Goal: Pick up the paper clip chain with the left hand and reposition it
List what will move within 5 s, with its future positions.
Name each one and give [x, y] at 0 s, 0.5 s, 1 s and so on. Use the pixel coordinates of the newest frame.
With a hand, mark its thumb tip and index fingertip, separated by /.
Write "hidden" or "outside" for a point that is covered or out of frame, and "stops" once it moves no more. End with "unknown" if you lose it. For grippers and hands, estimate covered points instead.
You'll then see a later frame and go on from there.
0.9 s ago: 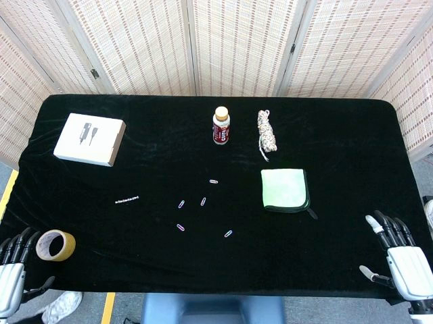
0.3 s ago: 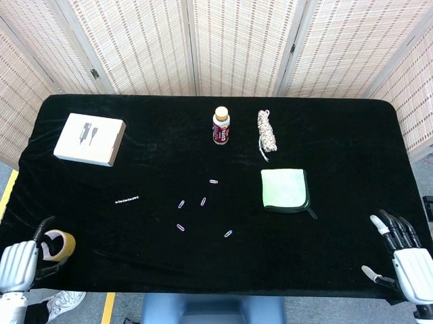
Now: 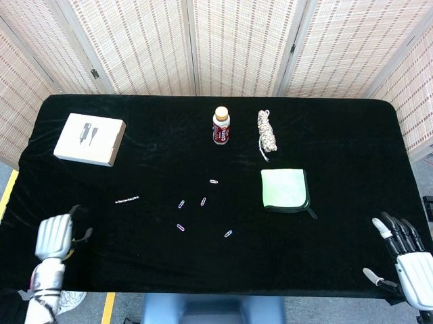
silver beaded chain rod: [127, 200] [127, 200] [127, 200] [127, 200] [127, 200] [127, 200] [126, 199] [122, 198] [117, 197] [117, 197] [131, 199]
left hand: [91, 229]/[80, 206] [116, 211]/[106, 188] [126, 208]/[118, 189] [127, 206]/[122, 193] [125, 204]/[123, 196] [123, 204]/[122, 197] [122, 204]/[120, 197] [119, 203]/[116, 197] [114, 201]/[111, 196] [114, 200]/[112, 195] [128, 201]/[125, 196]
right hand: [364, 269]/[373, 219] [373, 267]/[388, 215] [376, 265]/[393, 213] [378, 265]/[396, 214] [377, 265]/[395, 214] [377, 264]/[394, 213] [377, 264]/[394, 213] [377, 264]/[395, 213] [376, 265]/[393, 214] [375, 265]/[392, 215] [378, 270]/[397, 220]

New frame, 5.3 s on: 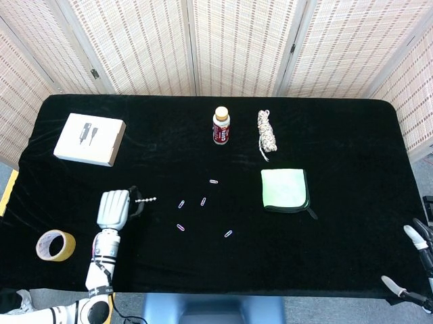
silver beaded chain rod: [145, 200] [167, 204] [176, 206] [174, 203] [174, 210] [175, 223] [174, 226] [173, 226] [156, 217] [138, 214] [138, 218]
purple paper clip: [181, 204] [181, 204] [181, 204] [181, 203] [182, 210] [183, 222] [181, 226] [180, 226] [164, 215] [146, 213] [138, 209]
pink paper clip: [181, 227] [181, 227] [181, 227] [181, 227] [181, 227] [181, 227] [181, 227] [181, 227] [166, 217] [147, 214] [136, 209]
left hand: [142, 202]/[140, 198] [163, 206]/[162, 201] [174, 207]/[172, 202] [170, 205]/[169, 200] [170, 211]/[169, 206] [172, 225]/[171, 219] [170, 228]/[169, 223] [170, 228]/[168, 223] [153, 219]/[152, 214] [135, 217]/[133, 211] [127, 227]/[116, 187]
right hand: [382, 277]/[405, 227] [393, 285]/[423, 238] [401, 293]/[432, 250] [401, 291]/[432, 248] [400, 291]/[432, 248] [404, 298]/[432, 255] [403, 309]/[432, 266] [402, 307]/[432, 264] [401, 304]/[432, 261] [396, 300]/[430, 255] [396, 296]/[429, 249]

